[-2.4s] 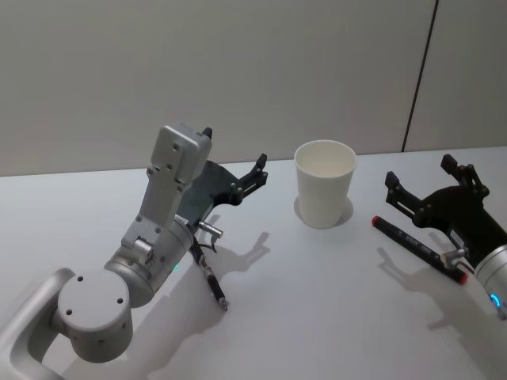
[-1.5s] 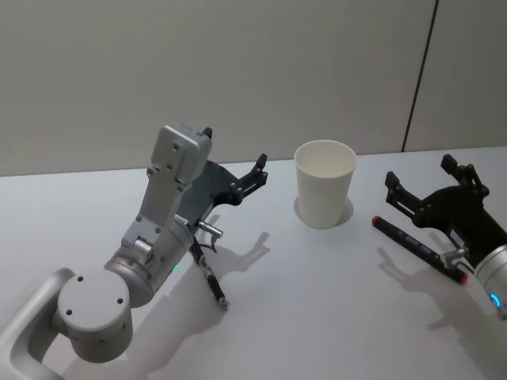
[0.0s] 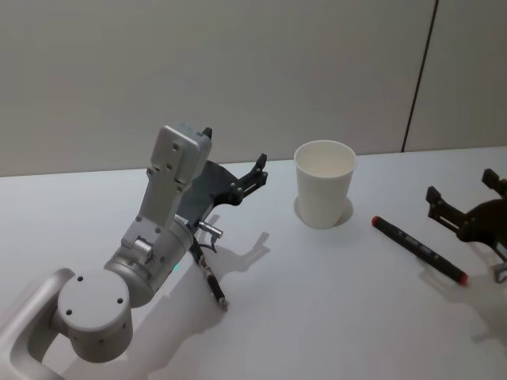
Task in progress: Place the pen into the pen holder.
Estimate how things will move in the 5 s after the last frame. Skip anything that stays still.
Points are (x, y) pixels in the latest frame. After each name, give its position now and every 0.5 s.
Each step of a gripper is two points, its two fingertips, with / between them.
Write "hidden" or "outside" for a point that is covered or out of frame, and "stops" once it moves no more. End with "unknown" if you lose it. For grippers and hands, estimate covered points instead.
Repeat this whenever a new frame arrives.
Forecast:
robot's right gripper: (430, 191)/(485, 173) (442, 198)/(496, 181) (426, 216)/(476, 197) (413, 235)/(460, 215) (407, 241)/(452, 220) (397, 245)/(441, 223) (389, 251)/(432, 230) (386, 253)/(420, 236) (389, 252)/(413, 240) (390, 250)/(410, 241) (394, 247)/(408, 241)

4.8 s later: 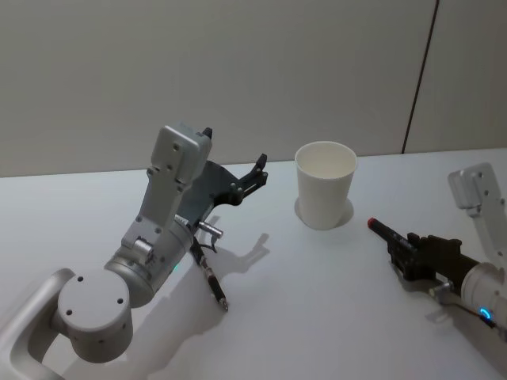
black marker with red ends: (413, 254) (412, 256) (414, 241) (416, 227) (420, 191) (419, 146) (389, 123) (359, 100) (333, 95) (313, 98) (308, 126)
robot's right gripper: (392, 248)/(408, 241) (394, 247)/(406, 241) (397, 241)/(405, 236) (401, 222)/(410, 218) (411, 186)/(420, 182) (415, 129)/(426, 125) (387, 92)/(397, 87) (352, 90)/(362, 85) (322, 85)/(331, 80) (303, 93)/(312, 87) (292, 100)/(302, 93)

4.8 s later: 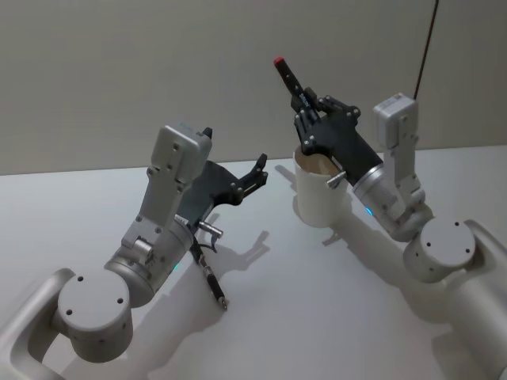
black marker with red ends: (306, 102) (311, 162) (308, 168) stops
robot's left gripper: (210, 133)/(261, 159) (210, 133)/(261, 159) (210, 133)/(261, 159) (210, 133)/(261, 159) (210, 133)/(261, 159) (210, 133)/(261, 159) (210, 133)/(261, 159) (210, 133)/(261, 159) (210, 133)/(261, 159) (212, 136)/(263, 162) (204, 153)/(257, 178)
robot's right gripper: (296, 98)/(304, 92) (284, 104)/(305, 90) (274, 110)/(314, 84) (292, 109)/(339, 85) (323, 117)/(372, 97) (337, 126)/(387, 107) (366, 149)/(417, 132) (387, 172)/(441, 155) (390, 176)/(444, 159) stops

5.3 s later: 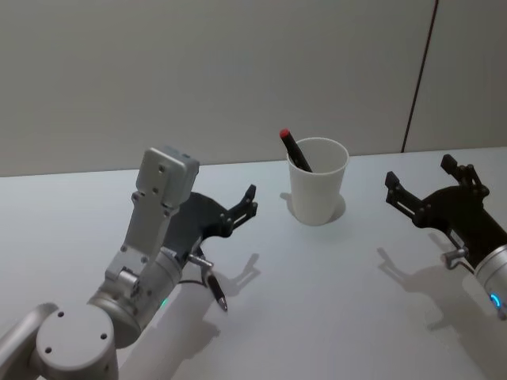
robot's left gripper: (198, 167)/(250, 191) (193, 190)/(246, 211) (193, 217)/(246, 234) (189, 239)/(242, 251) (186, 249)/(239, 258) (188, 255)/(241, 263) (191, 258)/(243, 267) (189, 262)/(242, 270) (188, 263)/(241, 271) (188, 264)/(241, 272) (195, 264)/(235, 270)

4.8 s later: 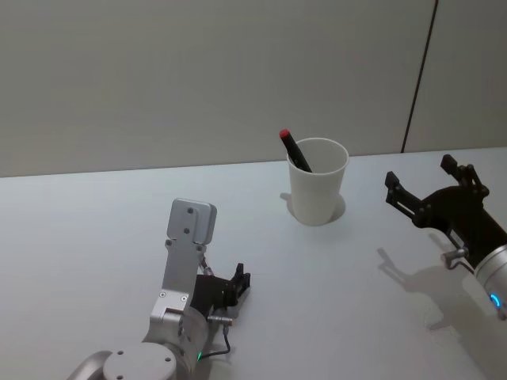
black ballpoint pen: (208, 270) (211, 269) (218, 266) (217, 264) (208, 238) (194, 197) (217, 161) (239, 125) (280, 114) (324, 116) (362, 123)
robot's left gripper: (191, 264)/(239, 271) (202, 266)/(228, 269) (211, 268)/(218, 269) (210, 266)/(218, 267) (202, 241)/(209, 242) (189, 201)/(197, 202) (194, 157)/(203, 158) (226, 128)/(234, 130) (268, 118)/(276, 120) (315, 119)/(322, 123) (352, 126)/(358, 131)

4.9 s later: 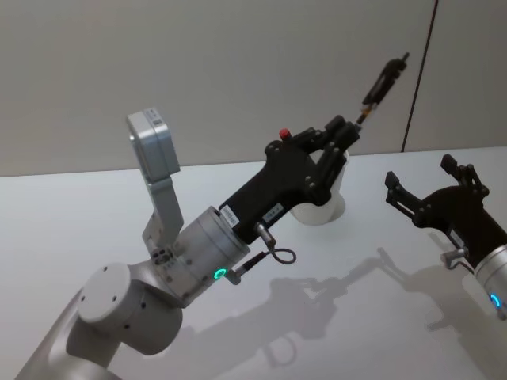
black ballpoint pen: (358, 123) (376, 126) (380, 132) (384, 151) (382, 160) (376, 162) (368, 163) (360, 167) (359, 175) stops
robot's left gripper: (347, 125)/(353, 130) (363, 128)/(369, 133) (367, 134)/(373, 139) (374, 155)/(379, 160) (372, 162)/(377, 166) (369, 163)/(374, 168) (357, 162)/(363, 167) (350, 165)/(355, 169) (350, 174)/(356, 178) stops
robot's right gripper: (390, 176)/(443, 159) (389, 175)/(442, 158) (388, 172)/(440, 156) (388, 170)/(440, 155) (388, 170)/(440, 154) (388, 170)/(440, 154) (388, 170)/(440, 154) (388, 170)/(440, 154) (388, 170)/(440, 154) (391, 172)/(442, 157) (409, 175)/(457, 164)

